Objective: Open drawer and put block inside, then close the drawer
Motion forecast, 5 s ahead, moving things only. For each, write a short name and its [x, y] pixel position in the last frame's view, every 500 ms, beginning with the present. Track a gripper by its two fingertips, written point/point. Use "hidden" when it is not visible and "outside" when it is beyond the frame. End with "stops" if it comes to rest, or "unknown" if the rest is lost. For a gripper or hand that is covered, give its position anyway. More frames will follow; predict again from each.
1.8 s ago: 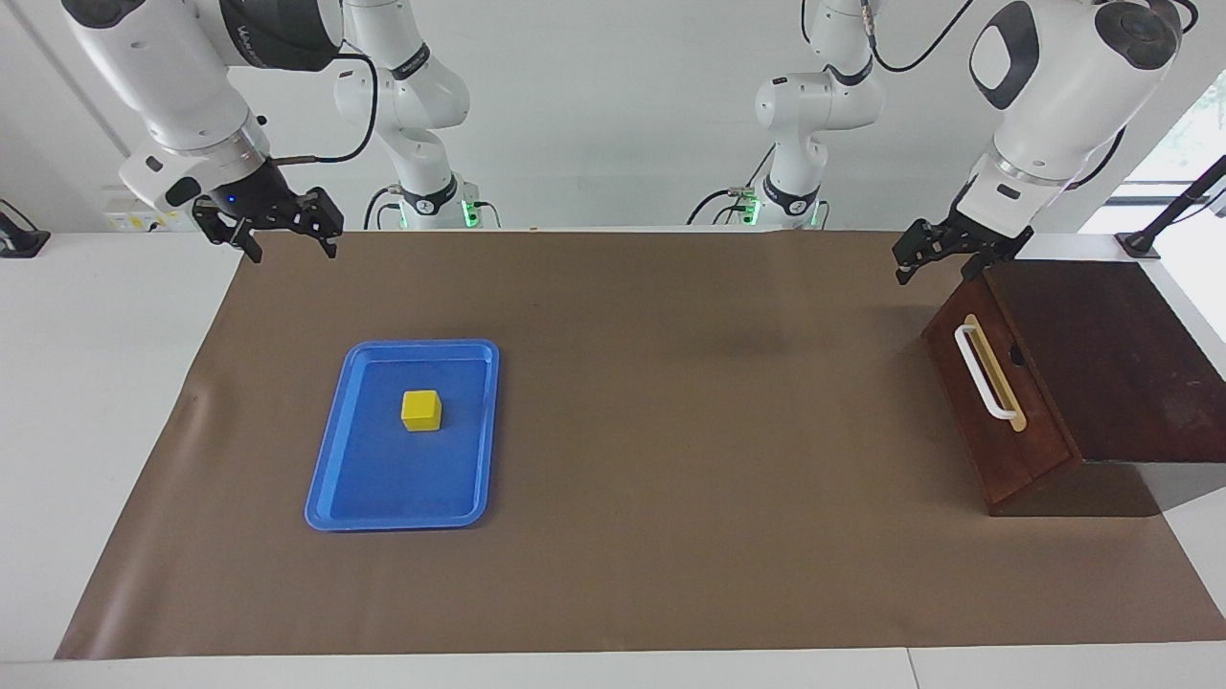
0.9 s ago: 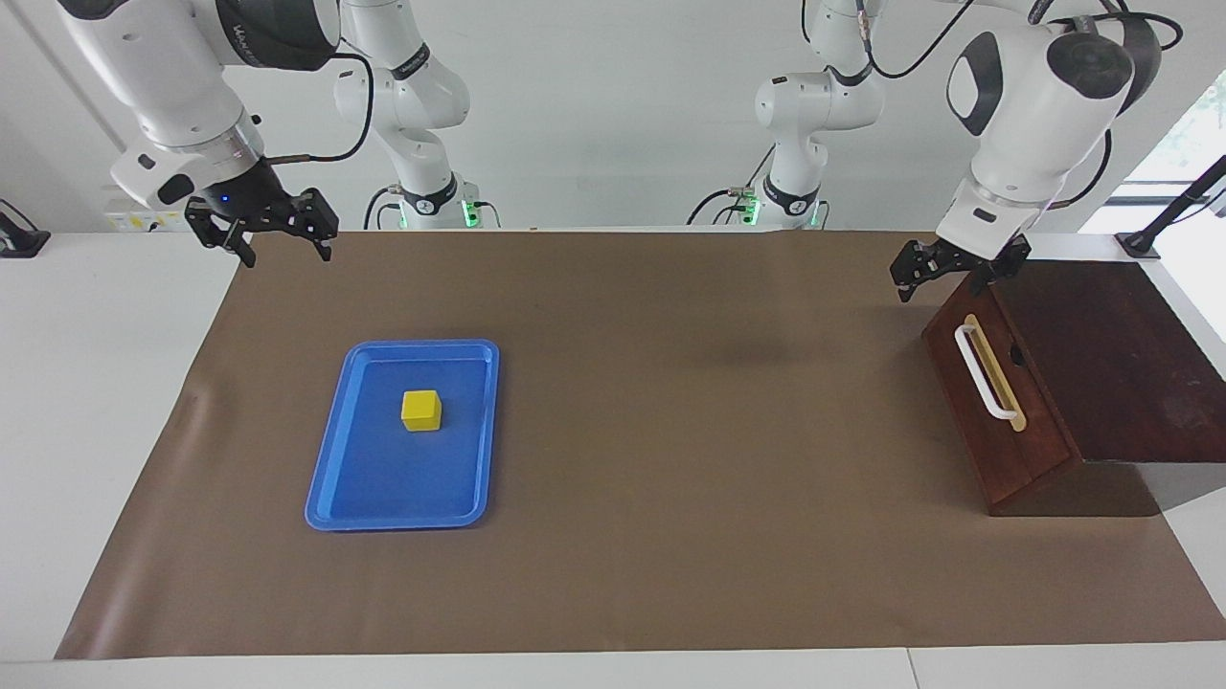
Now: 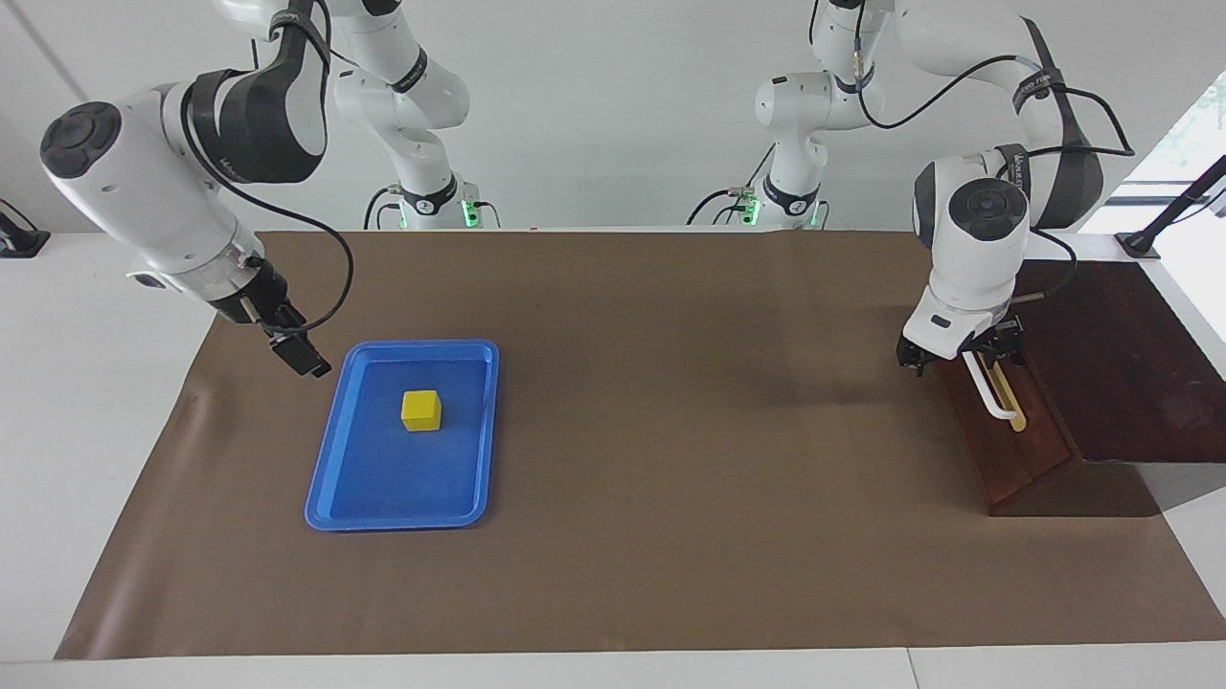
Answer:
wooden drawer with white handle: [1080, 379] [1080, 379] [1080, 379] [1080, 379] [1080, 379] [1076, 379] [1050, 380] [1010, 381] [970, 381] [959, 381] [953, 382]
robot's left gripper: [922, 372]/[987, 364] [924, 380]/[987, 372] [921, 383]/[984, 376] [924, 384]/[986, 377] [925, 386]/[987, 378] [923, 395]/[983, 384] [895, 401]/[955, 389] [851, 401]/[909, 390] [810, 399]/[866, 387] [795, 397]/[851, 386] [801, 393]/[857, 379]
robot's right gripper: [299, 327]/[324, 370] [321, 345]/[312, 401] [360, 378]/[348, 432] [378, 384]/[369, 434] [392, 388]/[384, 436] [395, 387]/[389, 433] [409, 388]/[404, 434] [416, 391]/[410, 437] [418, 392]/[412, 436] [420, 396]/[416, 432] [421, 401]/[420, 426]

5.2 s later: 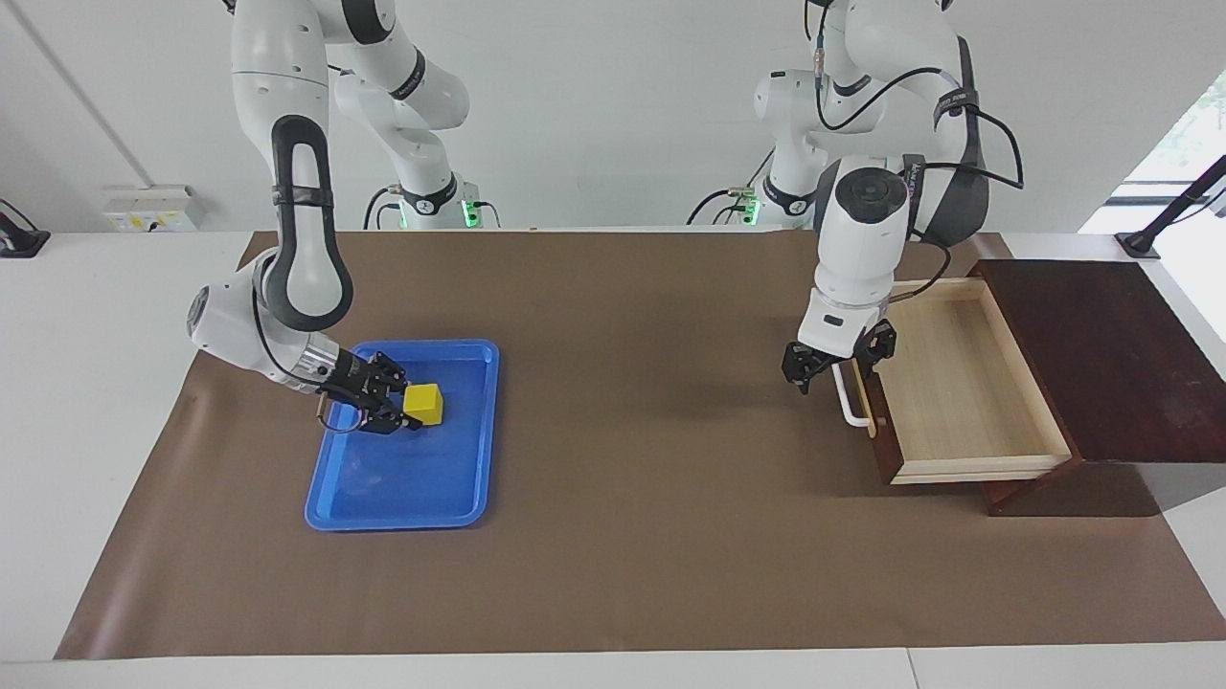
yellow block: [421, 404] [416, 409] [423, 406] [526, 404] [615, 381] [656, 366] [657, 366] [656, 367] [655, 367] [662, 371] [707, 371]
robot's left gripper: [806, 390]/[863, 375] [804, 378]/[858, 359] [811, 376]/[838, 336] [829, 378]/[816, 326] [768, 371]/[747, 320] [695, 398]/[681, 345] [687, 394]/[674, 341] [674, 390]/[662, 339] [678, 385]/[669, 355] [678, 387]/[668, 357] [725, 388]/[711, 357]
robot's right gripper: [421, 401]/[420, 426] [416, 406]/[414, 431] [420, 404]/[419, 432] [519, 401]/[518, 431] [616, 372]/[621, 400] [646, 362]/[655, 389] [647, 363]/[655, 391] [646, 364]/[654, 392] [645, 366]/[652, 394] [645, 368]/[652, 396] [626, 366]/[634, 414]

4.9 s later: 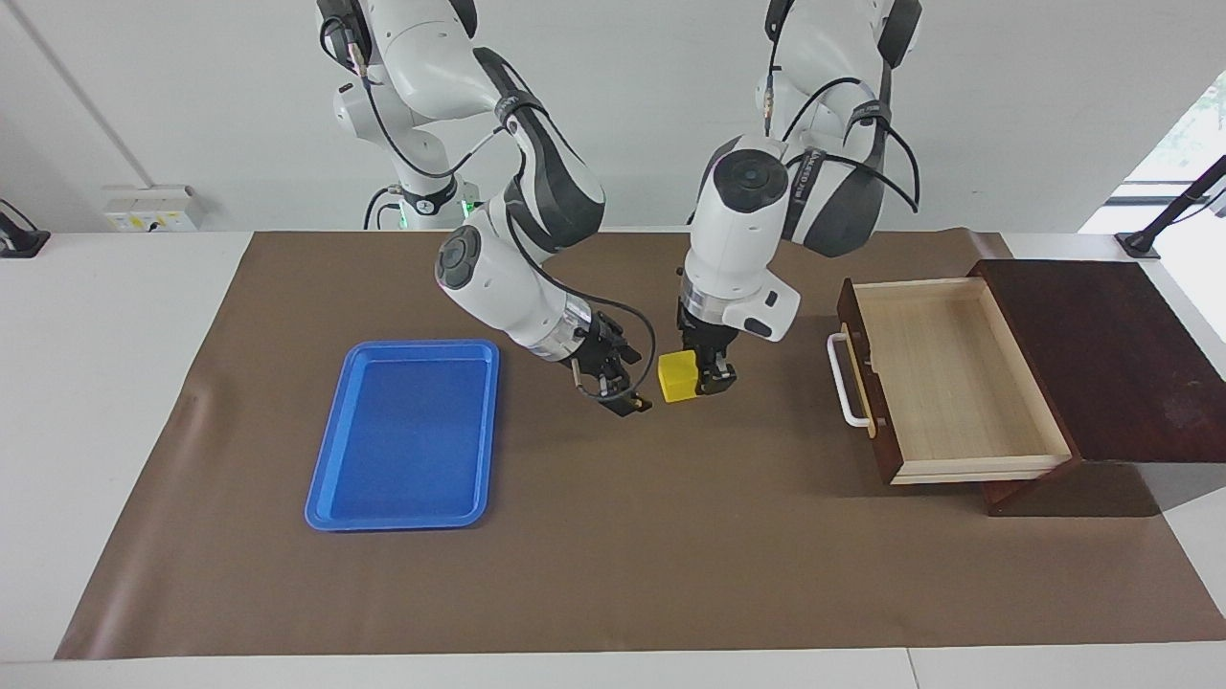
yellow block: [678, 375] [798, 358] [871, 358] [929, 358] [926, 359] [927, 361] [925, 362] [926, 362] [931, 362] [971, 360] hidden
wooden drawer with white handle: [950, 383] [950, 383] [950, 383] [950, 383] [950, 383] [950, 383] [950, 383] [951, 383] [956, 383] [994, 383] [1054, 381]
robot's left gripper: [704, 390]/[691, 360] [831, 374]/[817, 341] [965, 373]/[954, 339] [948, 376]/[940, 345] [946, 377]/[939, 347] [965, 383]/[952, 336] [882, 381]/[867, 331] [848, 390]/[835, 341] [870, 400]/[855, 352] [921, 393]/[902, 343] [997, 388]/[975, 337]
robot's right gripper: [636, 364]/[646, 407] [535, 377]/[536, 429] [374, 353]/[379, 400] [305, 315]/[337, 347] [269, 251]/[329, 265] [267, 252]/[333, 257] stops

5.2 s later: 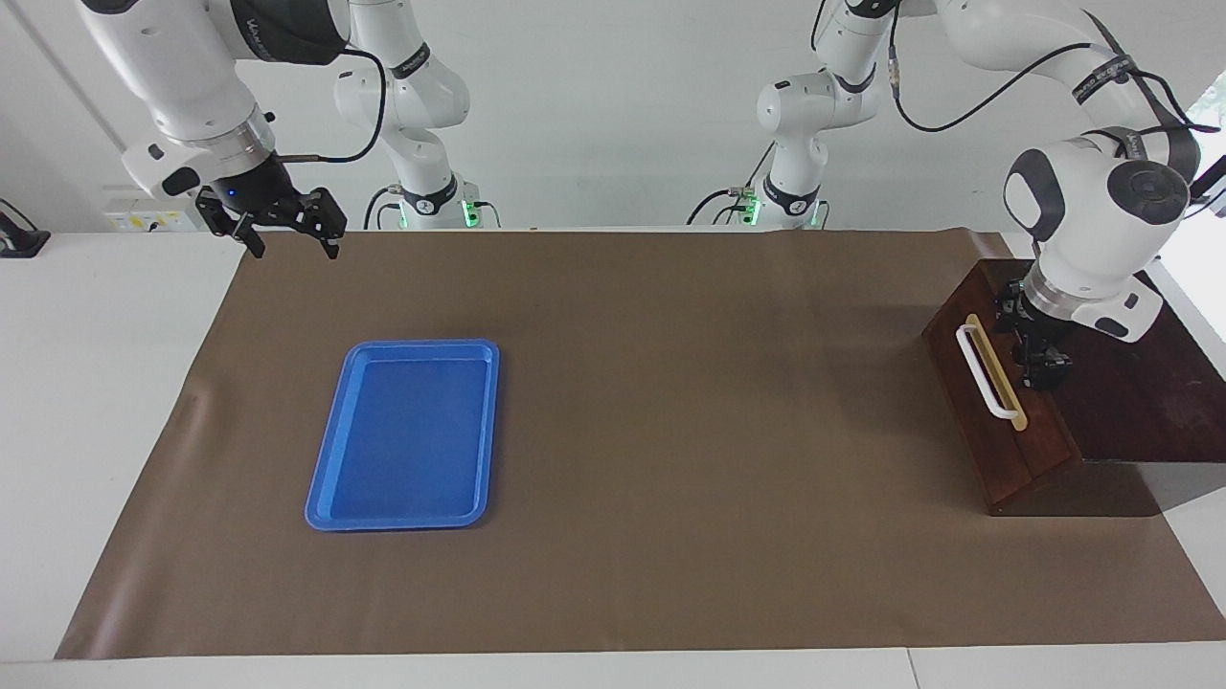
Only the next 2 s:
robot's left gripper: [1022, 384]/[1000, 334] [1019, 380]/[1001, 329] [971, 316]/[992, 275] [923, 285]/[973, 267] [909, 273]/[964, 262]

